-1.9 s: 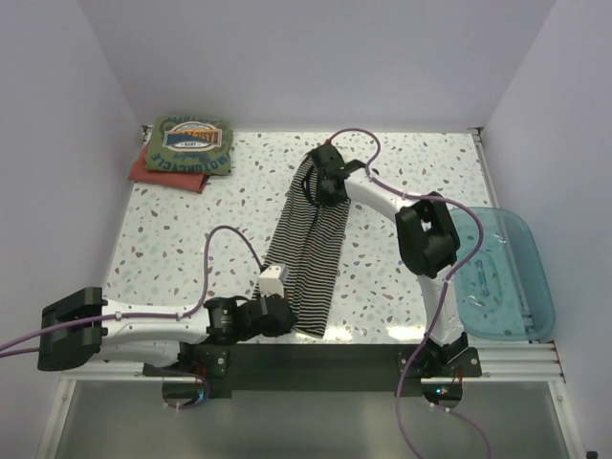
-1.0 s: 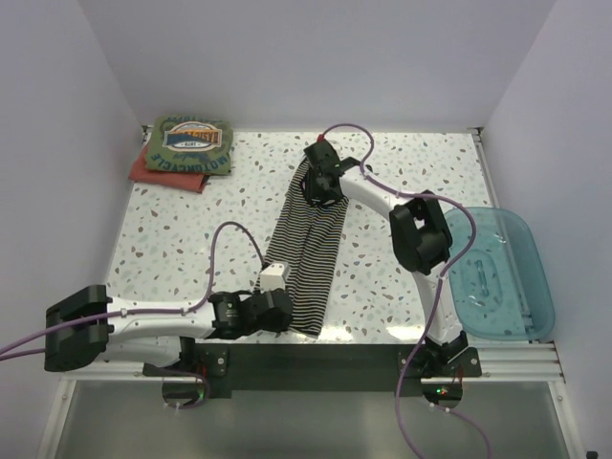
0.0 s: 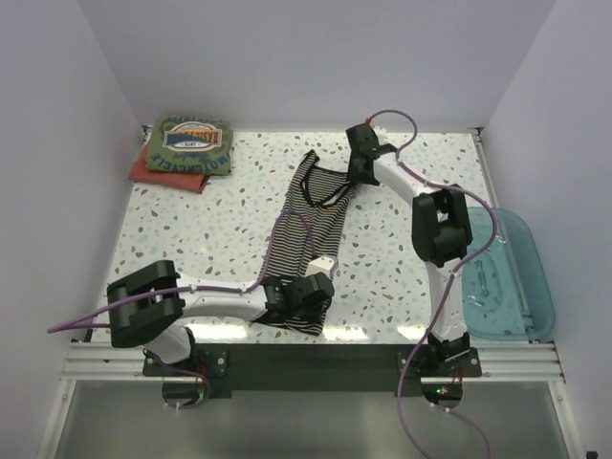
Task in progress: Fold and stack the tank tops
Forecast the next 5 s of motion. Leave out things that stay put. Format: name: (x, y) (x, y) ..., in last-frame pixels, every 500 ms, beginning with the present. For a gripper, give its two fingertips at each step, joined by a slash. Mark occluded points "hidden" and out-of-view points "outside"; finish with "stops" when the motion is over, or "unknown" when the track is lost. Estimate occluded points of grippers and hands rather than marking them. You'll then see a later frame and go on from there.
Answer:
black-and-white striped tank top: (308, 249) (309, 250) (310, 251) (311, 253) (317, 245) (318, 244) (318, 243) (319, 238) (322, 225) (324, 216) (324, 216)
robot's left gripper: (322, 311)/(322, 311) (329, 315)/(329, 315) (331, 319)/(331, 319) (332, 322)/(332, 322) (340, 297)/(341, 298) (354, 269)/(355, 269) (302, 211)/(303, 211) (299, 216)/(301, 216) (313, 203)/(315, 203) (302, 194)/(308, 193) (270, 252)/(285, 251)
robot's right gripper: (356, 179)/(369, 181) (361, 165)/(362, 165) (356, 164)/(356, 164) (350, 169)/(352, 169) (356, 155)/(368, 158) (350, 126)/(376, 133) (333, 193)/(346, 195) (335, 208)/(347, 210) (345, 185)/(360, 188) (340, 180)/(362, 183) (342, 258)/(365, 261)

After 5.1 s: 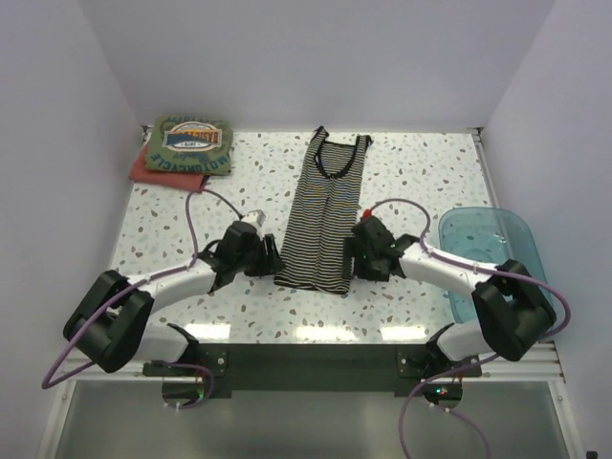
black-and-white striped tank top: (324, 216) (324, 216) (324, 216) (324, 222) (322, 246) (322, 242) (322, 229) (326, 215) (325, 204) stops
robot's left gripper: (269, 266)/(284, 265) (272, 278)/(284, 277) (277, 277)/(283, 277) (283, 285)/(283, 285) (284, 327)/(284, 327) (289, 307)/(289, 307) (289, 270)/(289, 270) (303, 218)/(303, 218) (301, 199)/(301, 199) (299, 191)/(307, 189) (293, 178)/(299, 176)
robot's right gripper: (343, 274)/(366, 277) (339, 283)/(358, 289) (338, 291)/(347, 295) (343, 297)/(343, 297) (353, 334)/(353, 334) (348, 315)/(348, 315) (353, 280)/(353, 280) (357, 232)/(357, 232) (353, 206)/(353, 206) (348, 197)/(362, 201) (340, 196)/(352, 198)

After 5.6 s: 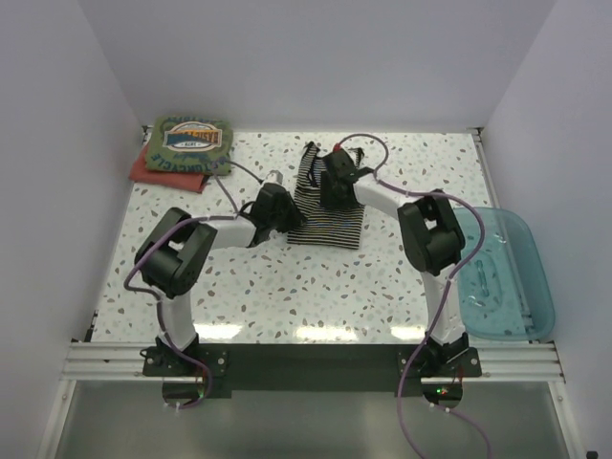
black-and-white striped tank top: (327, 203) (316, 249) (317, 265) (318, 264) (318, 264) (318, 264) (318, 263) (319, 262) stops
robot's left gripper: (303, 220)/(306, 219) (274, 255)/(280, 253) (273, 252)/(280, 249) (268, 279)/(280, 277) (266, 310)/(276, 305) (271, 323)/(281, 317) (276, 322)/(285, 316) (279, 318)/(285, 314) (283, 313)/(292, 308) (289, 313)/(298, 309) (291, 326)/(298, 323)
robot's right gripper: (326, 206)/(344, 207) (313, 261)/(332, 258) (318, 265)/(335, 264) (325, 252)/(338, 252) (348, 259)/(367, 261) (354, 318)/(368, 324) (350, 316)/(358, 323) (351, 316)/(354, 318) (359, 314)/(359, 314) (356, 303)/(356, 303) (359, 308)/(359, 308)

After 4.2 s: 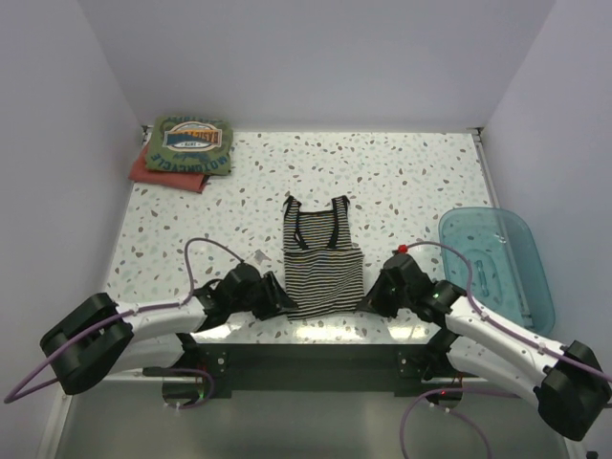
black-and-white striped tank top: (322, 261) (323, 263) (323, 266) (323, 271) (323, 274) (323, 258) (328, 220) (326, 197) (317, 223) (317, 253) (318, 239)
robot's left gripper: (287, 312)/(296, 307) (287, 319)/(295, 316) (295, 326)/(300, 324) (299, 323)/(299, 323) (288, 332)/(288, 332) (295, 306)/(295, 306) (297, 220)/(297, 220) (314, 164)/(314, 164) (300, 202)/(300, 202) (296, 221)/(296, 221) (296, 205)/(298, 203)
robot's right gripper: (358, 307)/(358, 307) (358, 306)/(358, 306) (360, 309)/(360, 309) (365, 309)/(365, 309) (364, 312)/(364, 312) (359, 286)/(359, 286) (357, 213)/(357, 213) (354, 181)/(354, 181) (347, 208)/(347, 208) (352, 239)/(352, 239) (353, 218)/(362, 225)

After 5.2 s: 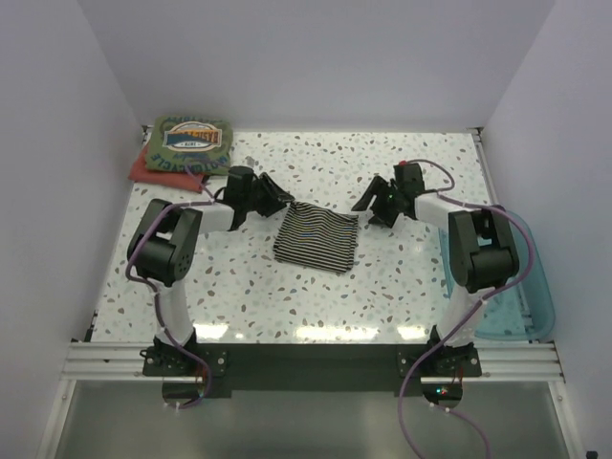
robot's left gripper: (286, 204)/(293, 198) (313, 202)/(314, 202) (306, 242)/(306, 242) (300, 235)/(300, 235) (300, 211)/(303, 210) (314, 237)/(316, 237) (314, 253)/(314, 253) (308, 245)/(315, 243) (282, 227)/(297, 223) (290, 226)/(304, 224) (296, 227)/(306, 225)
robot's right gripper: (353, 210)/(368, 220) (332, 219)/(335, 220) (322, 218)/(324, 220) (347, 218)/(348, 220) (342, 257)/(344, 260) (331, 207)/(336, 210) (347, 205)/(349, 208) (350, 200)/(354, 203) (335, 243)/(340, 246) stops

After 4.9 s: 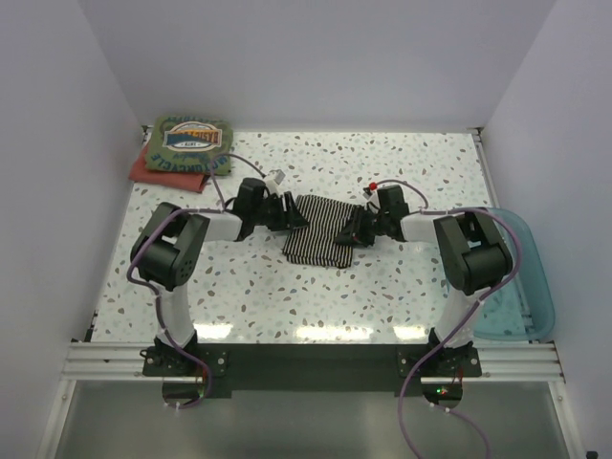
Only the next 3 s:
black-and-white striped tank top: (320, 230) (314, 226) (269, 179) (219, 151) (194, 142) stops
robot's left gripper: (296, 227)/(307, 225) (293, 221)/(293, 221) (250, 169)/(251, 169) (210, 126)/(211, 126) (167, 130)/(167, 130) (155, 145)/(181, 131) (226, 167)/(257, 159)
robot's right gripper: (335, 242)/(338, 244) (331, 233)/(343, 239) (334, 215)/(348, 220) (335, 215)/(348, 219) (333, 219)/(347, 223) (335, 219)/(353, 224) (352, 209)/(375, 213)

